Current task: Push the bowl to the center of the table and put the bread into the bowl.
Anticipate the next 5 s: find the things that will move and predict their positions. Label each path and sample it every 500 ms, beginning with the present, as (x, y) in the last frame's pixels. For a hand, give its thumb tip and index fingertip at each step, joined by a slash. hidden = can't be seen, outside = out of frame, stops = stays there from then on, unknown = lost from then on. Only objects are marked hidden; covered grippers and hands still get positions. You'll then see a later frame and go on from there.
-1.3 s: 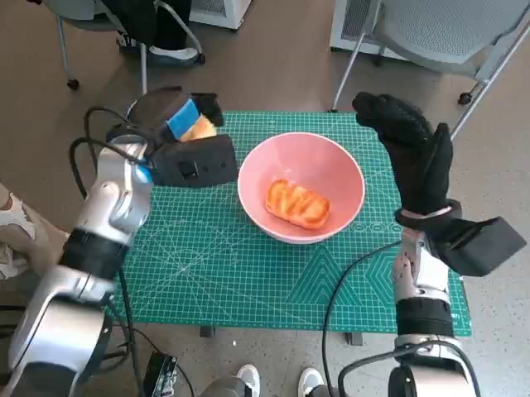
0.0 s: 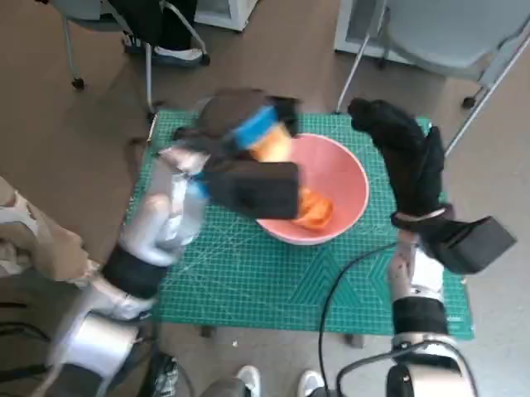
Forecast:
round bread bun: (267, 144) (271, 158) (275, 173) (278, 187) stops
hand on the left: (283, 164)/(293, 132) (287, 165)/(301, 133) (291, 167)/(309, 134) (296, 169)/(316, 135) (301, 167)/(320, 113) (289, 170)/(311, 74) (260, 155)/(244, 46) (243, 175)/(226, 72) (245, 182)/(227, 84) (248, 187)/(230, 92) (251, 189)/(235, 93)
hand on the right: (435, 129)/(351, 106) (438, 129)/(354, 105) (441, 130)/(357, 104) (445, 130)/(359, 103) (443, 130)/(359, 103) (447, 129)/(359, 102) (441, 128)/(345, 93) (426, 136)/(335, 102) (417, 139)/(330, 105) (414, 142)/(328, 108) (416, 143)/(330, 109)

